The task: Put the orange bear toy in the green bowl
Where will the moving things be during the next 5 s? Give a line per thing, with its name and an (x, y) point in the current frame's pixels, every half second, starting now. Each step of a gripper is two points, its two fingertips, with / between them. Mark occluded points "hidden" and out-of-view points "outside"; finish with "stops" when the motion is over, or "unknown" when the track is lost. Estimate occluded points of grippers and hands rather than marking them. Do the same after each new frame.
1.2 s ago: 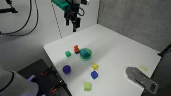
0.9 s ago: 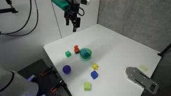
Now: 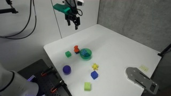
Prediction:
orange bear toy: (76, 49) (76, 49) (76, 49) (76, 49) (77, 48) (78, 46) (80, 44) (86, 45) (89, 48) (89, 50) (88, 50)
gripper: (76, 30)/(70, 26) (77, 33)/(72, 30) (77, 39)/(72, 37) (77, 44)/(72, 41) (77, 47)/(72, 45) (78, 47)/(76, 46) (81, 42)/(80, 42) (87, 44)/(86, 43) (89, 46)/(89, 46) (90, 48)/(89, 48) (90, 46)/(86, 46)

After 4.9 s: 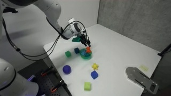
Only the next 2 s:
gripper: (90, 47)/(87, 46) (88, 43)/(83, 42) (89, 41)/(84, 39) (91, 39)/(86, 37) (89, 34)/(83, 31)

